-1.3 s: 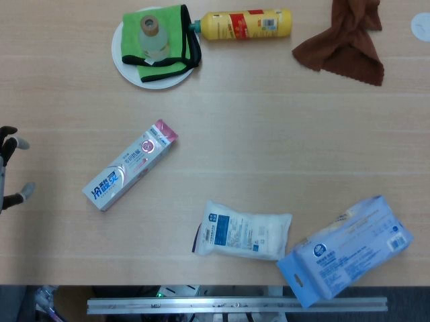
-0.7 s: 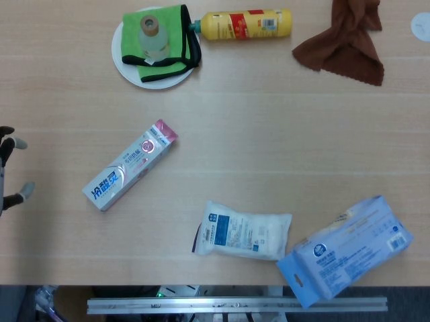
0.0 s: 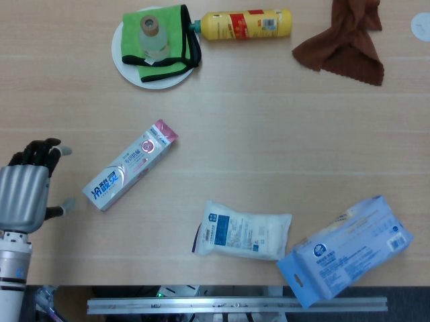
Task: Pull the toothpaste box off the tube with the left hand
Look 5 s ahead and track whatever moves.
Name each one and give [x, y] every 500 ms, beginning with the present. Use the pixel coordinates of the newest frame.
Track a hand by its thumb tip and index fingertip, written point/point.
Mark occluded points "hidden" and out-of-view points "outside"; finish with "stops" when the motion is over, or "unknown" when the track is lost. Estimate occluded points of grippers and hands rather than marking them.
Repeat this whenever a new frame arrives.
silver and pink toothpaste box: [130, 165] [130, 165] [130, 165] [131, 163] [132, 160] [132, 160] [132, 160] [133, 160] [133, 159] [124, 150] [96, 137]
five-fingered robot hand: [73, 200]/[70, 152] [104, 200]/[99, 150] [119, 194]/[110, 145] [122, 185]/[111, 140] [130, 189]/[121, 144] [133, 192]/[124, 143] [127, 190]/[116, 141] [122, 190]/[113, 145] [121, 188]/[114, 150] [110, 179]/[108, 141] [84, 160]/[89, 128]

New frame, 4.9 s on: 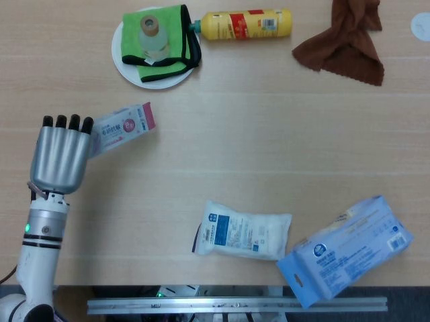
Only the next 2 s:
silver and pink toothpaste box: [99, 135] [90, 140] [86, 136] [101, 159] [104, 175]
floral toothpaste tube: hidden [140, 126] [168, 124] [173, 124] [173, 124]
five-fingered robot hand: [86, 160]/[89, 127] [79, 161]/[89, 131] [72, 157]/[85, 126] [81, 167]/[87, 110] [83, 163]/[80, 99]

